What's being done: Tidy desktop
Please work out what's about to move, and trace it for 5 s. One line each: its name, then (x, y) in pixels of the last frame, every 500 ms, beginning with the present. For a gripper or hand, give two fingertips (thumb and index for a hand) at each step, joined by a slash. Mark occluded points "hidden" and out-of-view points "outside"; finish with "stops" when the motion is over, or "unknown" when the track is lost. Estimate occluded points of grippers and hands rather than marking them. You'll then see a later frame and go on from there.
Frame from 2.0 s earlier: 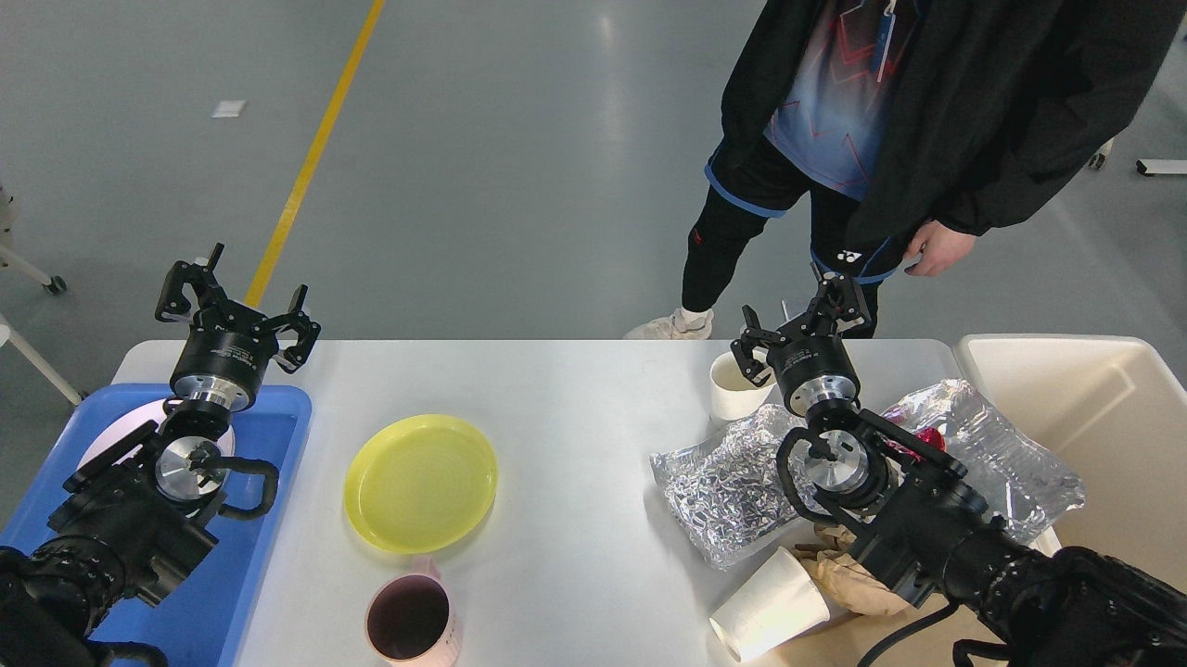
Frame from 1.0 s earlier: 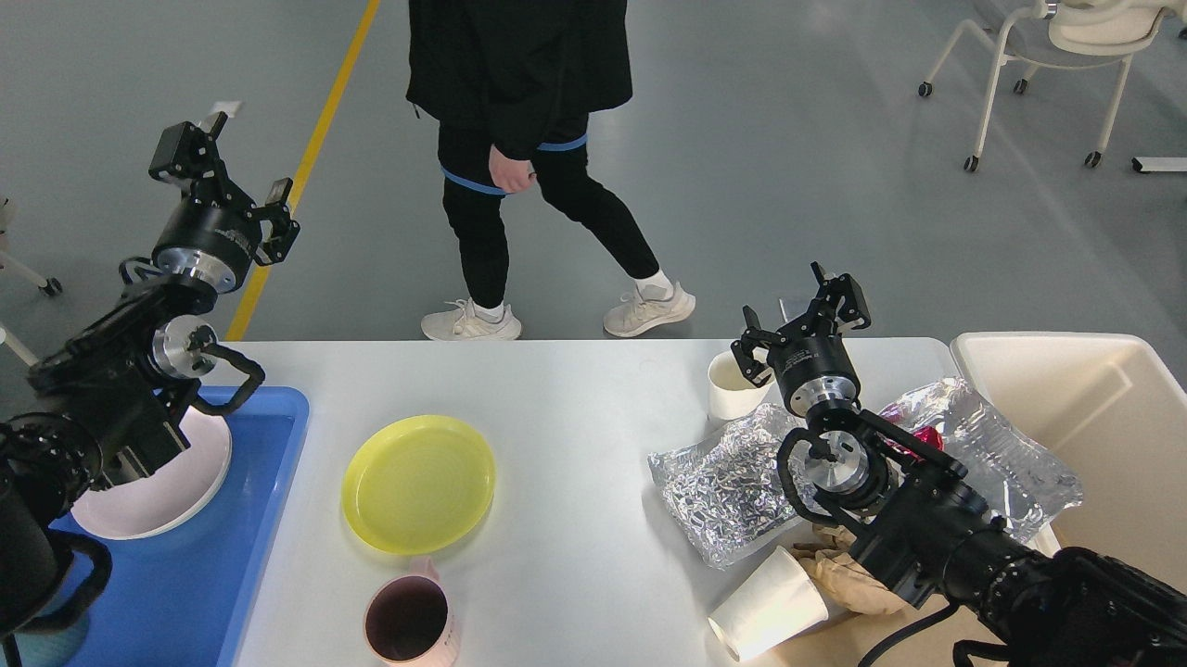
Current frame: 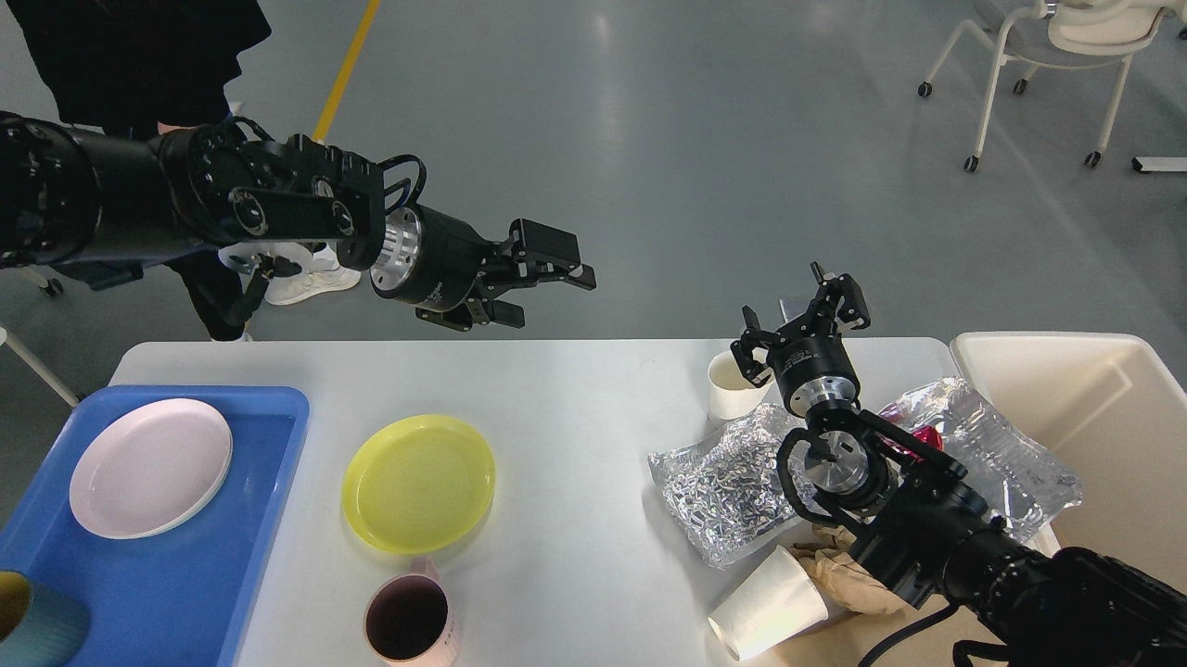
pink mug: (414, 619) (414, 619) (414, 619) (414, 619) (414, 619) (414, 619) (414, 619) (423, 633) (378, 562) (330, 487) (260, 464)
robot's left gripper: (589, 269)/(523, 304) (543, 322)/(463, 348) (450, 477)/(367, 499) (422, 576)/(338, 589) (414, 611)/(331, 621) (403, 612)/(323, 619) (386, 649)/(377, 650) (377, 651)/(377, 651) (352, 587)/(352, 587) (293, 475)/(293, 475) (207, 479)/(207, 479)

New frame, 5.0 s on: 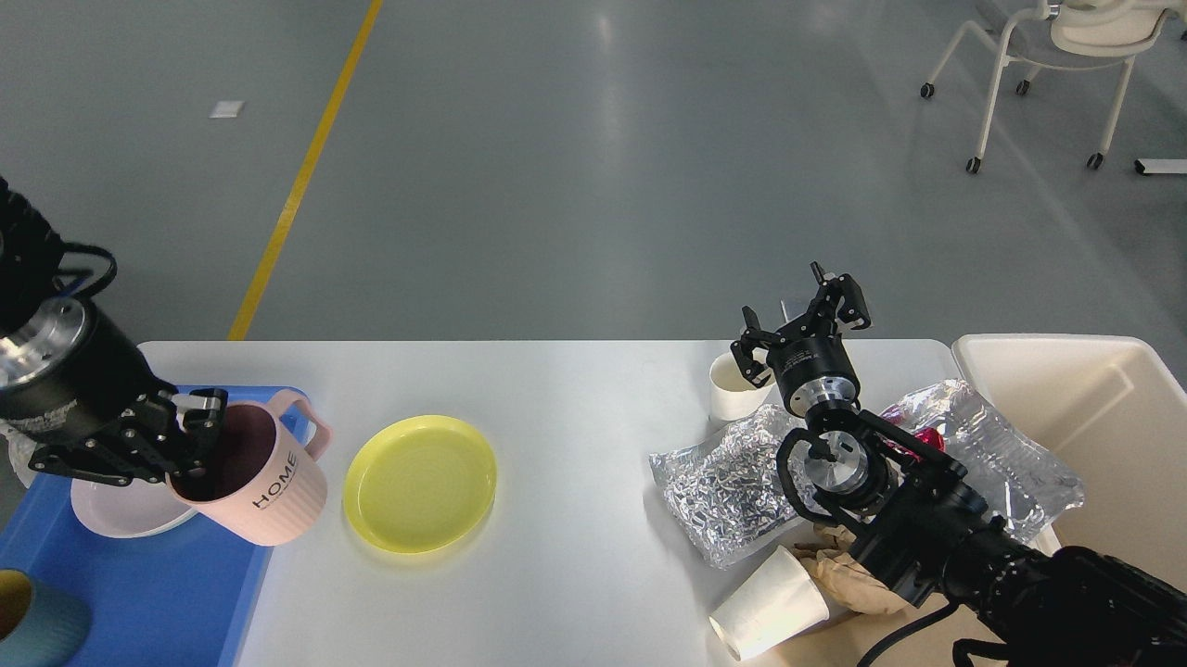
pink mug: (252, 471) (186, 586) (149, 599) (154, 613) (147, 604) (148, 615) stops
person's left hand: outside outside outside (37, 147)/(55, 161) (26, 156)/(46, 171) (0, 182)/(6, 196) (0, 180)/(6, 195) outside outside (9, 193)/(30, 206) (9, 193)/(30, 206)
robot's left gripper: (201, 489)/(201, 489) (139, 606)/(139, 606) (103, 629)/(103, 629) (106, 640)/(106, 640) (115, 615)/(66, 636) (108, 582)/(23, 621) (134, 446)/(45, 490) (212, 263)/(115, 293) (270, 419)/(194, 446) (332, 484)/(265, 508) (359, 495)/(300, 525)

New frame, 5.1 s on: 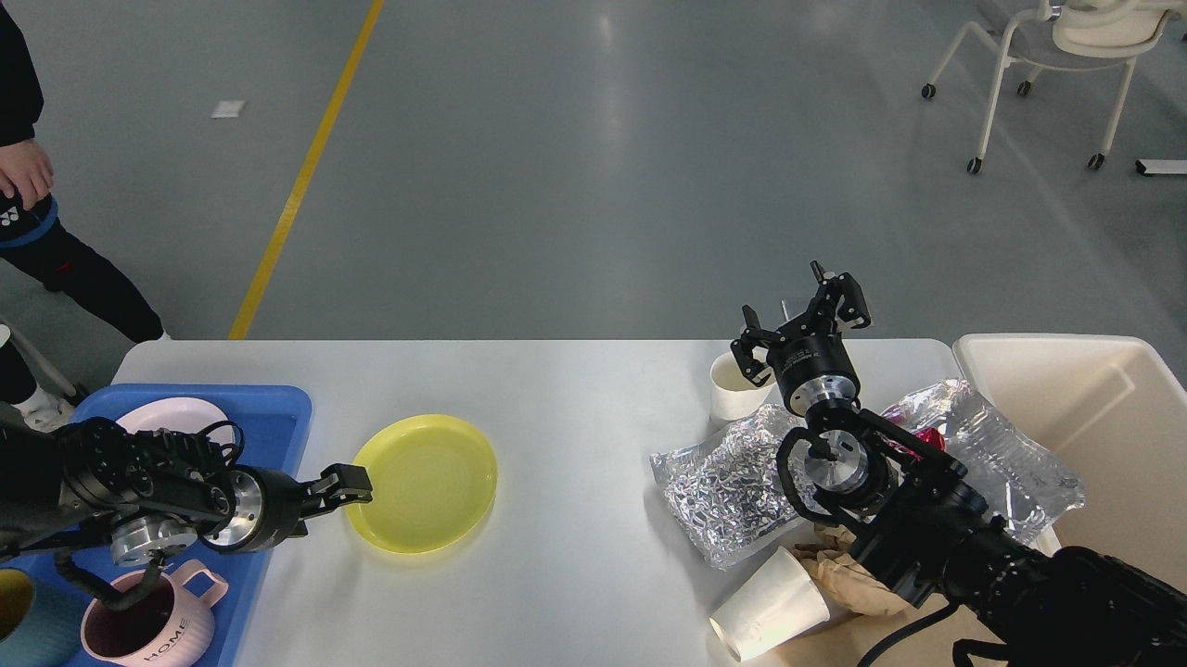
yellow plate: (421, 484) (421, 484) (421, 484) (417, 487) (419, 495) (430, 502) (420, 461) (352, 323) (275, 321) (187, 401) (155, 417)
robot's left gripper: (359, 491)/(301, 521) (357, 505)/(310, 529) (355, 521)/(331, 534) (350, 525)/(335, 533) (347, 528)/(346, 529) (349, 525)/(349, 525) (329, 473)/(329, 473) (233, 309)/(233, 309) (135, 336)/(135, 336) (80, 431)/(80, 431) (40, 431)/(40, 431)

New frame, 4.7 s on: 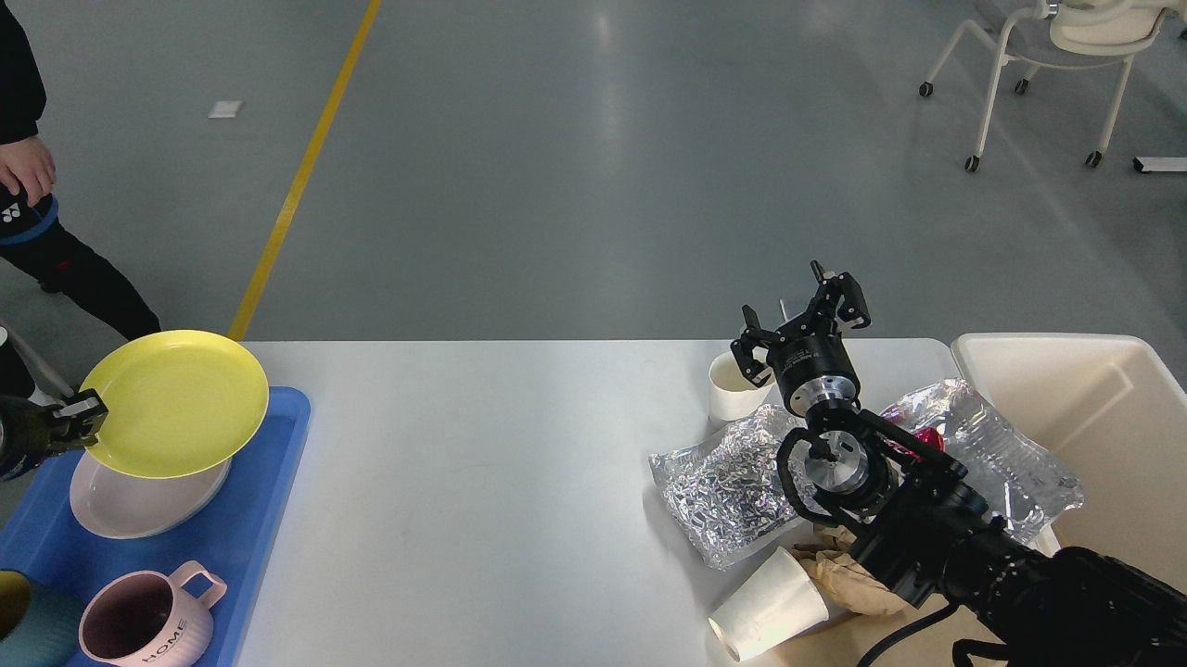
yellow plate: (172, 404) (147, 423) (135, 441) (147, 461) stops
person's left hand: (15, 191)/(33, 204) (16, 191)/(35, 204) (17, 191)/(35, 204) (18, 191)/(37, 204) (19, 191)/(37, 204) (20, 190)/(40, 204) (22, 190)/(42, 204) (32, 187)/(51, 200) (50, 182)/(69, 195) (49, 182)/(72, 197) (30, 197)/(45, 212)
robot's left gripper: (76, 435)/(76, 435) (30, 450)/(30, 450) (45, 481)/(43, 482) (59, 456)/outside (102, 405)/(39, 460) (160, 294)/(131, 363) (175, 202)/(176, 280) (62, 108)/(145, 171) (25, 138)/(120, 188) (162, 231)/(242, 267) (172, 238)/(251, 273)

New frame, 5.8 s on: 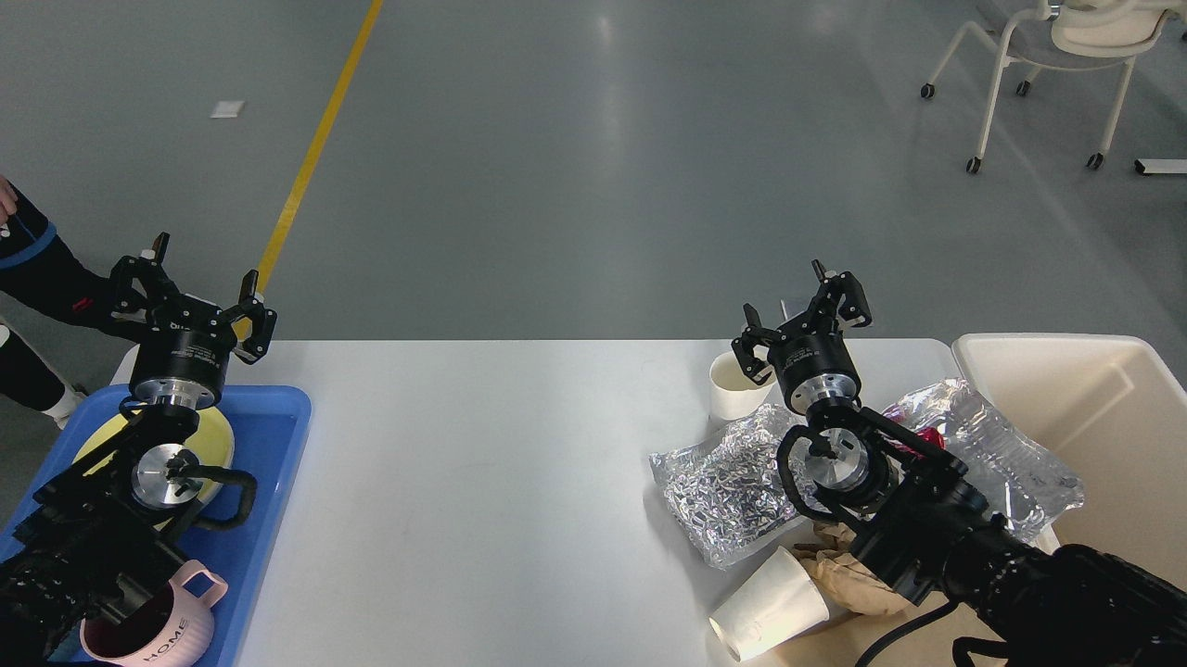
person's left hand: (0, 221)/(6, 235) (9, 222)/(28, 235) (39, 202)/(57, 219) (1, 229)/(10, 246) outside outside outside outside outside outside outside
robot's right gripper: (818, 262)/(756, 301) (873, 150)/(810, 202) outside/(846, 80) (819, 1)/(826, 79) (761, 89)/(790, 152) (677, 286)/(754, 308) (703, 520)/(800, 519) (855, 560)/(946, 608) (966, 648)/outside (948, 663)/outside outside

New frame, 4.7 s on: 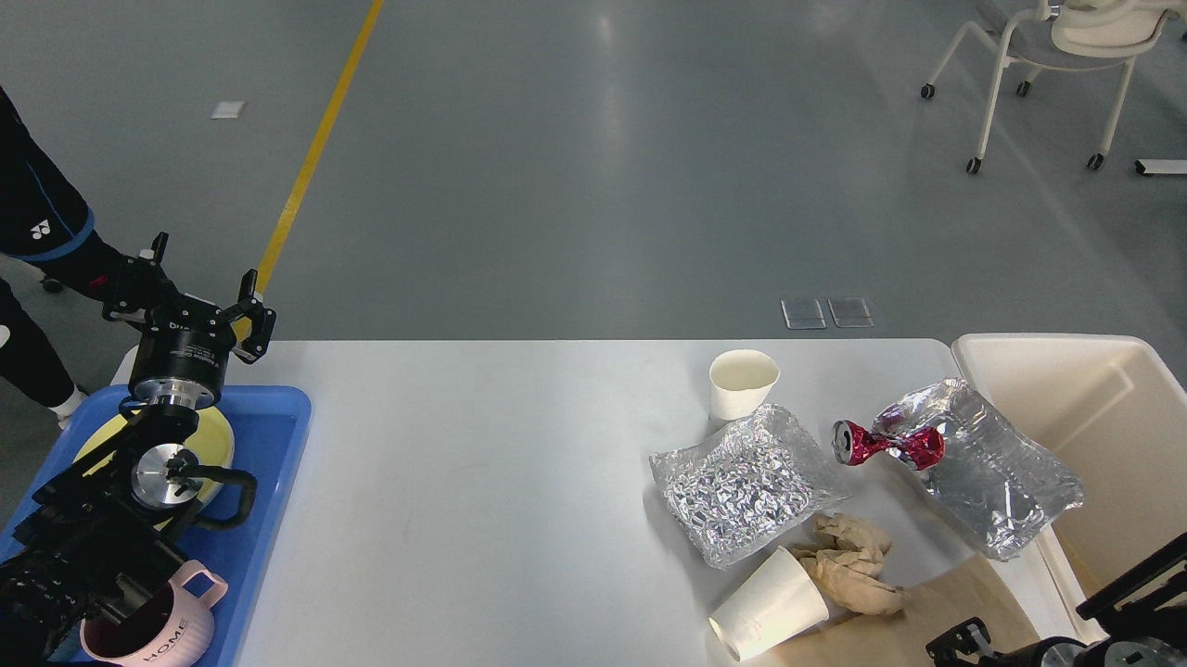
flat brown paper bag: (913, 634) (916, 625) (921, 575) (889, 473) (869, 389) (918, 338) (1137, 386) (1145, 416) (1128, 471) (1081, 560) (1081, 560)
small white paper cup: (744, 384) (744, 384) (731, 371) (714, 354) stops
crinkled foil tray: (746, 485) (745, 483) (737, 468) (727, 449) stops
large white paper cup: (770, 606) (765, 599) (754, 580) (742, 573) stops
crumpled brown paper: (849, 567) (846, 563) (830, 534) (812, 535) (812, 556) stops
robot's right gripper: outside outside (929, 594)/(929, 594) (958, 521)/(958, 521) (853, 361)/(853, 361) (955, 341)/(955, 341) (1170, 407)/(1170, 407) outside (1184, 415)/outside (1174, 299)/outside (1131, 195)/outside

